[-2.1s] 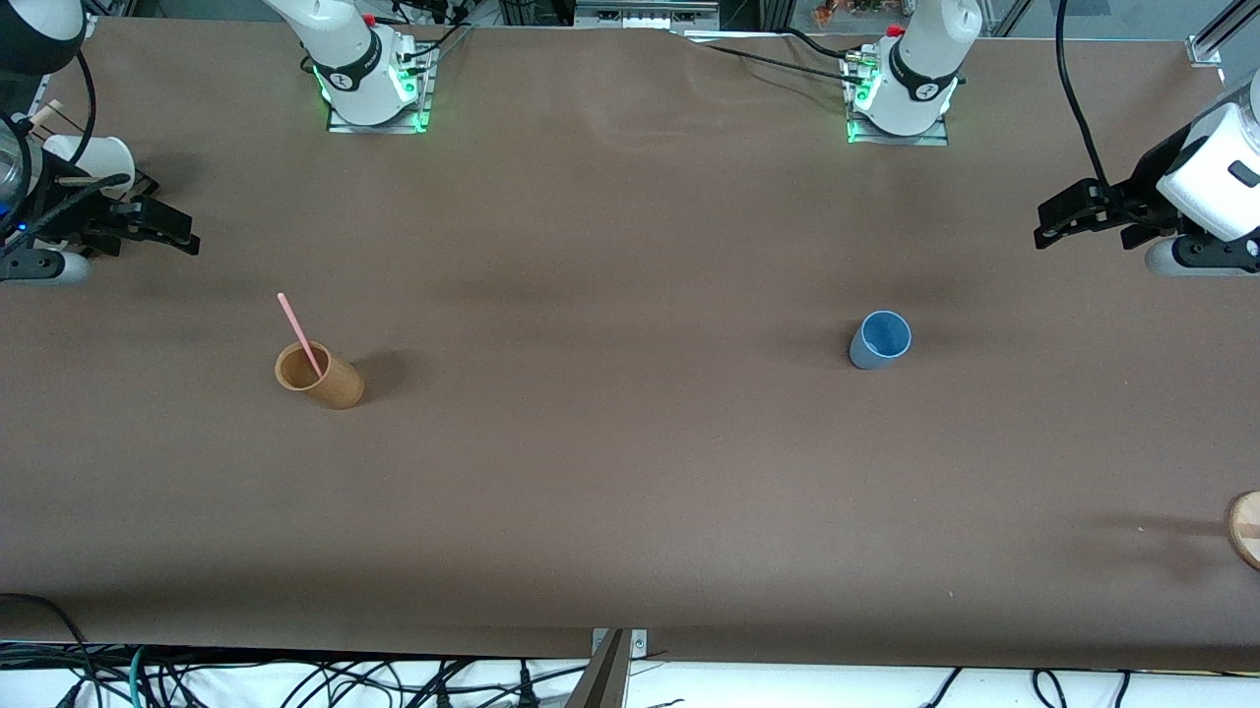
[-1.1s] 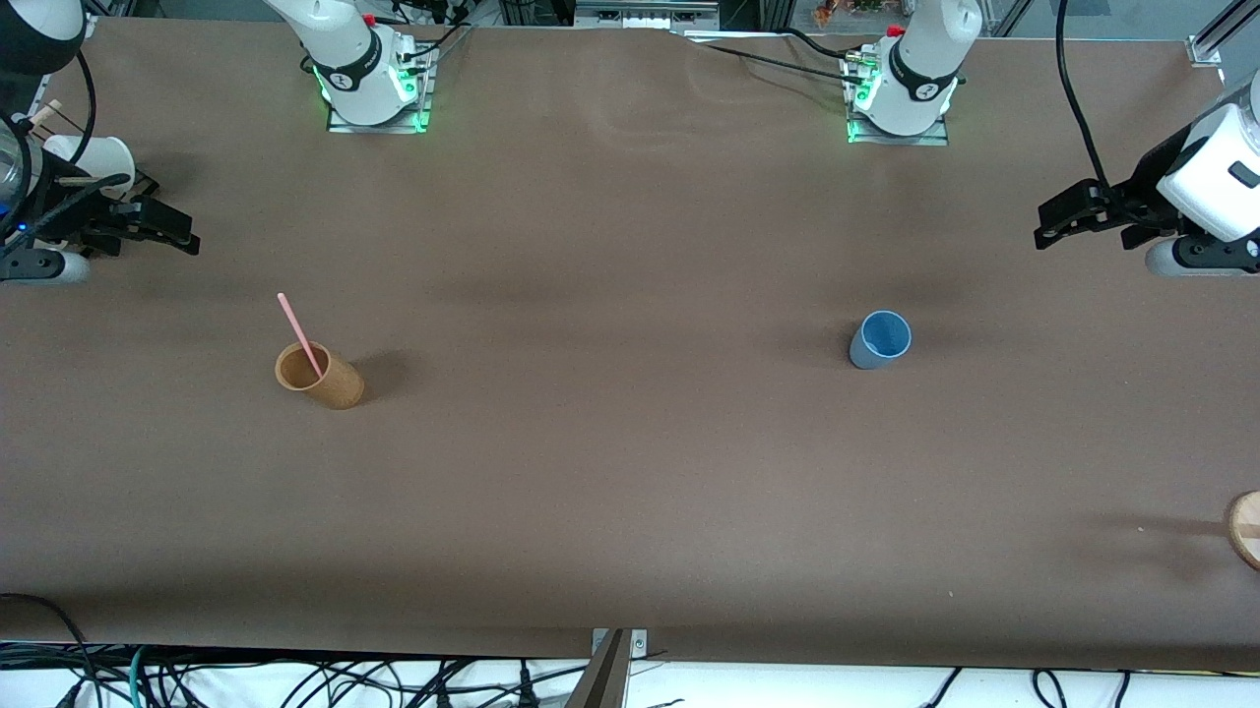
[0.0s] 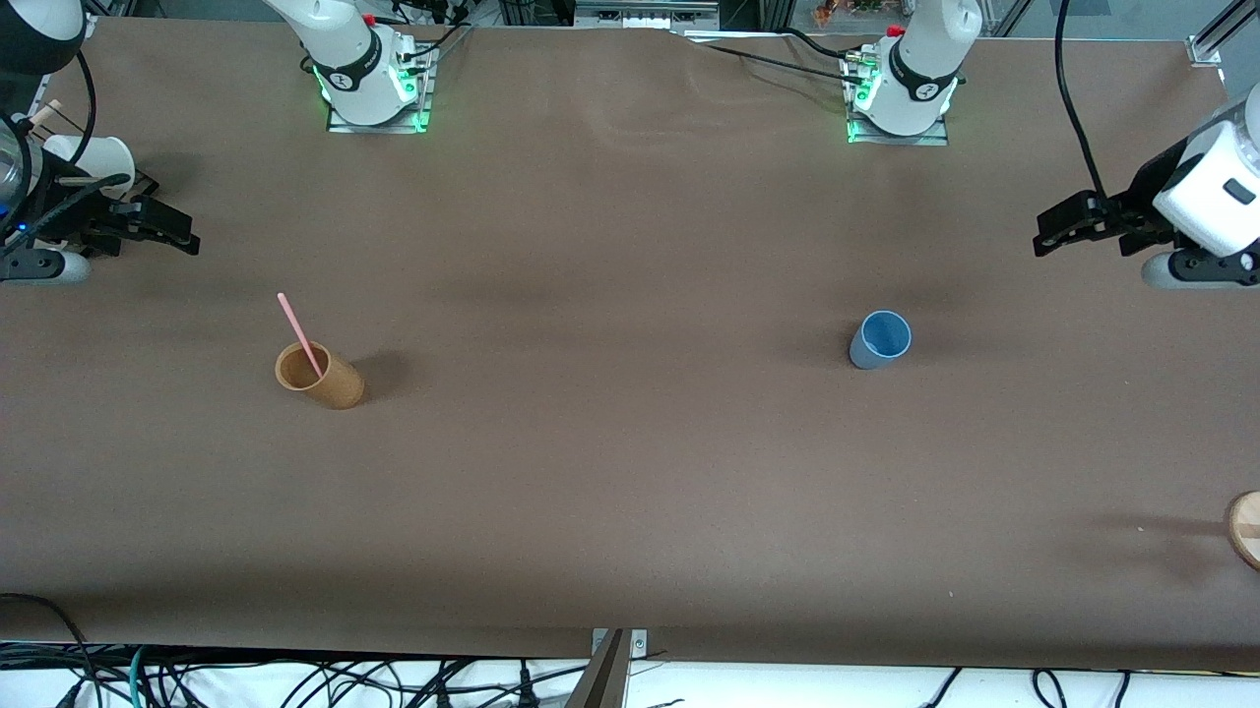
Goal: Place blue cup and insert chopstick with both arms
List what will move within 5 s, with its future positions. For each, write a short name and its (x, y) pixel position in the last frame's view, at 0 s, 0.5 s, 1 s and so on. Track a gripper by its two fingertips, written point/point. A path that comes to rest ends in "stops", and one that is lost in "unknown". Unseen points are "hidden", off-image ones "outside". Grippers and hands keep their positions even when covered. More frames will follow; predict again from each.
blue cup: (880, 340) (880, 340) (880, 340) (880, 340) (880, 340) (880, 340) (880, 340) (880, 340) (871, 339) (860, 338) (736, 327)
robot's left gripper: (1038, 249)/(1117, 249) (1018, 301)/(1093, 300) (943, 361)/(1007, 360) (906, 358)/(964, 358) (902, 339)/(958, 342) (899, 332)/(953, 335) (889, 329)/(942, 333) (888, 333)/(936, 336) (906, 336)/(913, 336) (891, 337)/(893, 337) (756, 321)/(760, 321)
robot's right gripper: (121, 249)/(194, 248) (121, 249)/(194, 248) (122, 249)/(194, 248) (122, 249)/(195, 247) (123, 248)/(195, 247) (126, 245)/(198, 243) (131, 247)/(202, 246) (169, 253)/(236, 250) (171, 274)/(237, 272) (226, 314)/(287, 310) (256, 332)/(307, 328)

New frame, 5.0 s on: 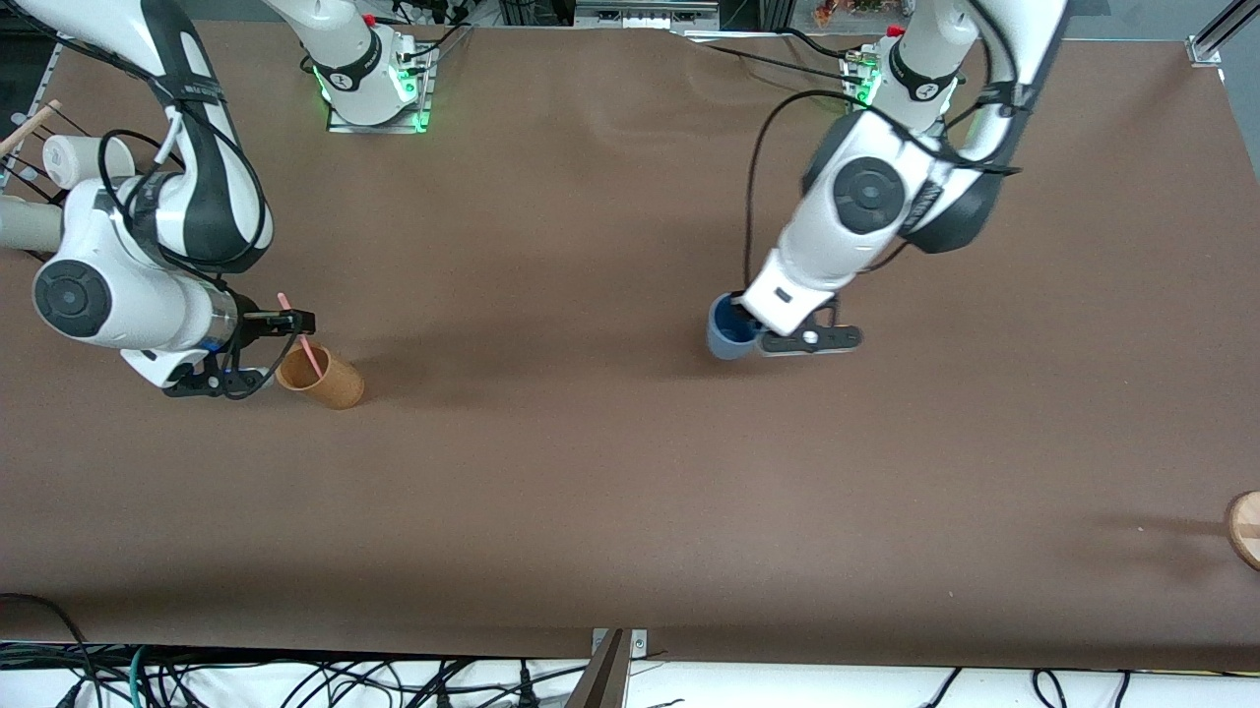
blue cup: (734, 326) (624, 338) (592, 347) stops
pink chopstick: (303, 340) (303, 340) (303, 340) (292, 325) (278, 307) (265, 289) (357, 282) (480, 278) (569, 282) (583, 304) (586, 313)
robot's left gripper: (755, 321)/(759, 321) (638, 326)/(641, 325) (610, 339)/(613, 338) (610, 340)/(613, 339) (590, 346)/(622, 335) (608, 364)/(663, 343) (720, 390)/(783, 375) (906, 372)/(976, 375) (1029, 323)/(1102, 326) (1045, 257)/(1120, 258) (1025, 256)/(1098, 258)
robot's right gripper: (256, 332)/(307, 328) (278, 331)/(306, 328) (296, 330)/(304, 329) (294, 332)/(299, 331) (260, 307)/(265, 307) (239, 269)/(246, 269) (349, 247)/(355, 247) (499, 235)/(505, 235) (575, 262)/(581, 263) (579, 276)/(587, 278) (540, 294)/(591, 298)

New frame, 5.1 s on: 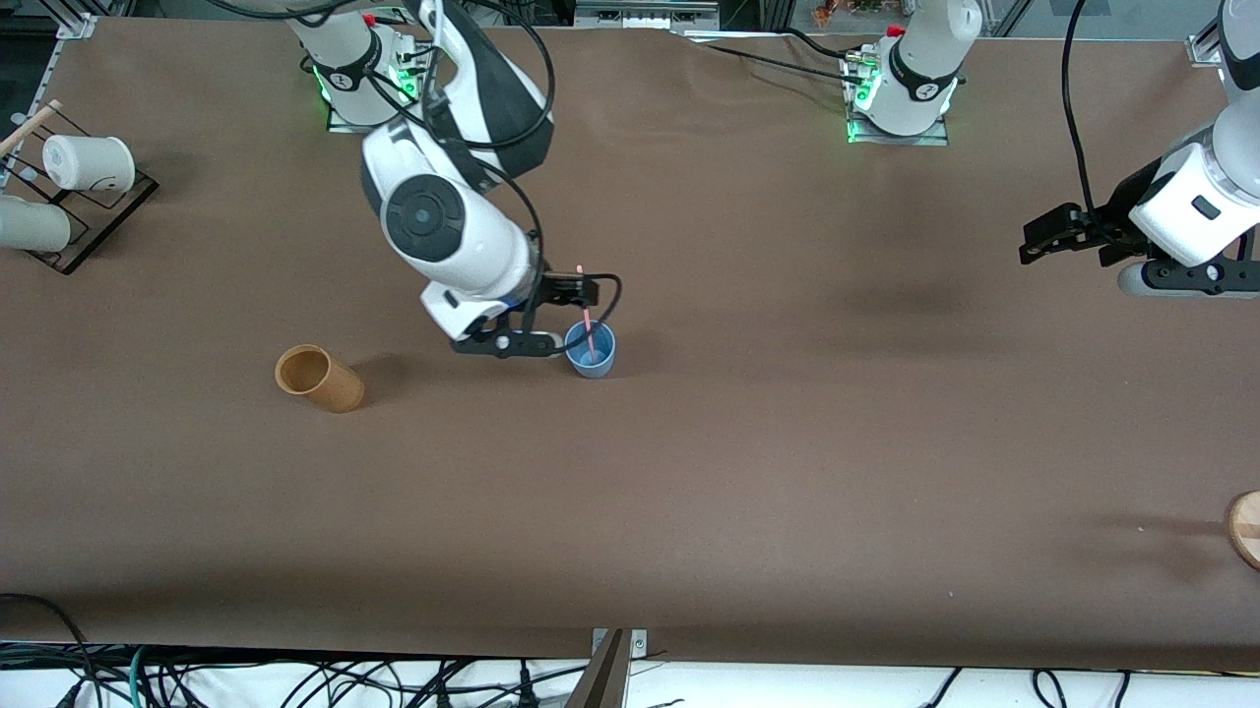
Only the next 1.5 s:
robot's right gripper: (523, 300)/(581, 302) (327, 319)/(396, 313) (175, 290)/(249, 288) (109, 251)/(193, 249)

